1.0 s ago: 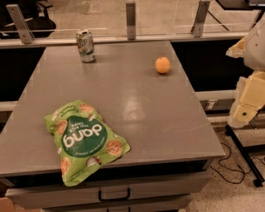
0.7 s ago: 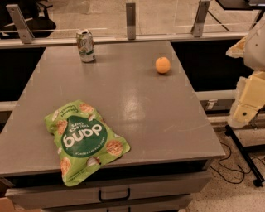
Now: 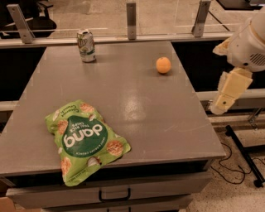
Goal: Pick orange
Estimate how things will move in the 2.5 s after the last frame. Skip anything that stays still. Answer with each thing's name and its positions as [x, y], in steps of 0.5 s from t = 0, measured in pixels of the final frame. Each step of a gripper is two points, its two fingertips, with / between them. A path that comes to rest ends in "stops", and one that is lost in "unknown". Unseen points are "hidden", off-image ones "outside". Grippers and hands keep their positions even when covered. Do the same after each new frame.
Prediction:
robot gripper: [216, 111]/[214, 51] [192, 96]/[196, 49] [174, 86]/[182, 47] [163, 80]/[173, 47] [157, 77]/[169, 53] [155, 74]/[159, 60]

